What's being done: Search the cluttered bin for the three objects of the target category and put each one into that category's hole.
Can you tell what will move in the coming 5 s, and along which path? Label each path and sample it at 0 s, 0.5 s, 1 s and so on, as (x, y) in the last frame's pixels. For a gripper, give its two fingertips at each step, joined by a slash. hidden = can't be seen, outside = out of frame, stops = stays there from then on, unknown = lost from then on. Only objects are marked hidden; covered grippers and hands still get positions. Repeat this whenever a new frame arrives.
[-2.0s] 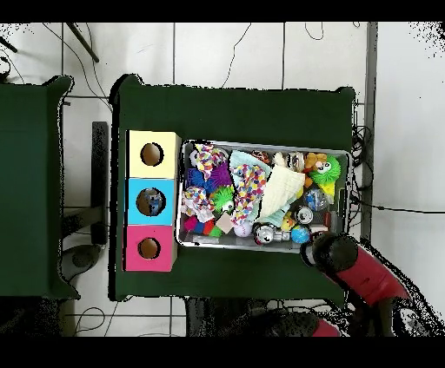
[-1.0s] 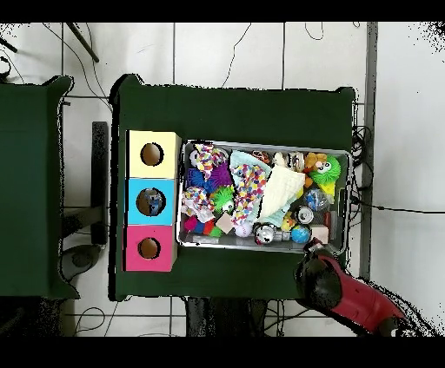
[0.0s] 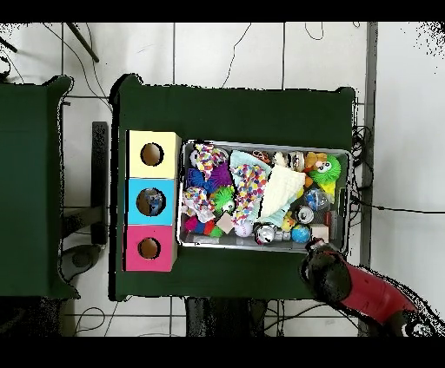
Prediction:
gripper: (321, 243)/(329, 254) (322, 243)/(330, 254) (322, 243)/(330, 254) (323, 242)/(330, 253) (323, 242)/(330, 253) (322, 242)/(330, 253) (322, 242)/(330, 253) (321, 243)/(329, 254) (316, 243)/(325, 254) (301, 252)/(309, 262) (295, 260)/(304, 271)

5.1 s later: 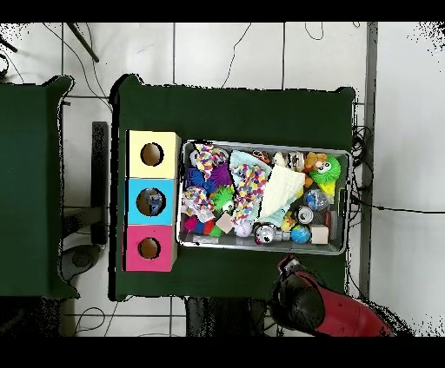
gripper: (295, 260)/(304, 271) (302, 239)/(310, 250) (305, 208)/(314, 218) (308, 189)/(317, 198) (307, 187)/(316, 196) (311, 188)/(320, 197) (314, 190)/(323, 199) (310, 193)/(318, 201) (315, 194)/(324, 202) (319, 198)/(327, 207) (320, 195)/(328, 204)

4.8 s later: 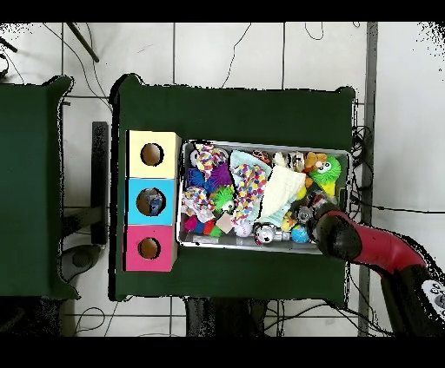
gripper: (319, 197)/(328, 206) (321, 188)/(329, 197) (321, 186)/(328, 192) (323, 186)/(326, 190) (324, 188)/(325, 189) (333, 192)/(333, 192) (342, 192)/(342, 192) (338, 187)/(349, 197) (327, 191)/(337, 201) (311, 198)/(320, 207) (319, 189)/(330, 194)

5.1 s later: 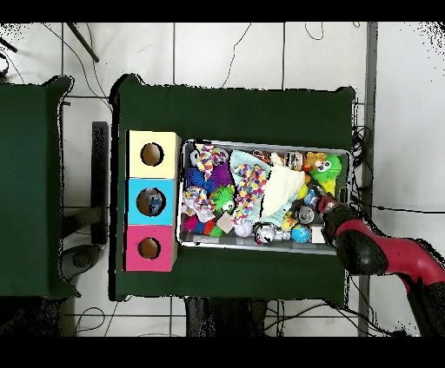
gripper: (321, 189)/(332, 192) (301, 190)/(313, 185) (278, 200)/(288, 191) (261, 206)/(269, 196) (261, 208)/(269, 198) (273, 216)/(284, 208) (278, 221)/(289, 213) (282, 222)/(293, 216) (285, 222)/(296, 217) (289, 225)/(301, 219) (293, 222)/(305, 217)

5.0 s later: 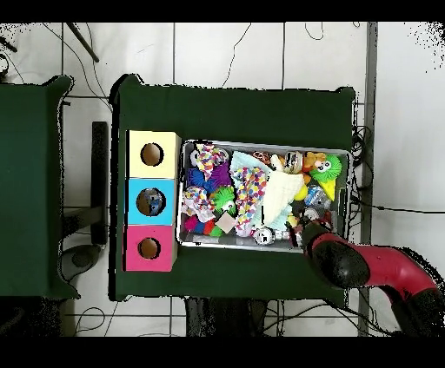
gripper: (293, 222)/(305, 217) (298, 215)/(311, 210) (299, 213)/(312, 208) (308, 213)/(321, 209) (312, 216)/(324, 213) (304, 220)/(316, 216) (306, 217)/(318, 213) (311, 213)/(323, 209) (312, 214)/(324, 210) (321, 220)/(333, 216) (326, 217)/(339, 213)

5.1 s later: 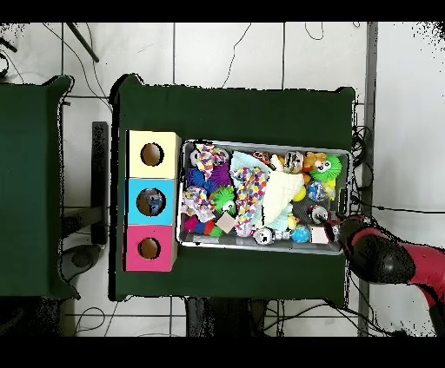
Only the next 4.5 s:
gripper: (326, 216)/(339, 212) (318, 203)/(331, 200) (316, 199)/(329, 199) (329, 204)/(341, 208) (329, 206)/(340, 210) (329, 205)/(340, 210) (329, 204)/(340, 209) (329, 201)/(341, 206) (329, 197)/(341, 202) (330, 187)/(342, 191)

